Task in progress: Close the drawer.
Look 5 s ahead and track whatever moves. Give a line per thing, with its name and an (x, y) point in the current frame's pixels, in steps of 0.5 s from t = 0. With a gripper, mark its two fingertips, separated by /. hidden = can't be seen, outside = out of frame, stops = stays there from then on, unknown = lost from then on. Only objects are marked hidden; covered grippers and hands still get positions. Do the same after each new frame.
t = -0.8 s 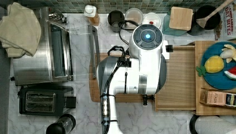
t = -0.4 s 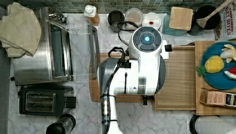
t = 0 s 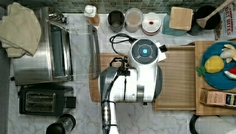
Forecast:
wooden drawer with black handle: (174, 78) (174, 78) (174, 78) (174, 78) (174, 78) (176, 78) (184, 78) (202, 78) (210, 77) (213, 77) (213, 77)
gripper: (139, 66)/(136, 65) (135, 68)/(132, 67) (129, 71)/(126, 71) (128, 72)/(125, 72) (132, 77)/(129, 77) (144, 77)/(141, 78) (153, 77)/(150, 77) (169, 78)/(166, 78) (180, 80)/(177, 80) stops

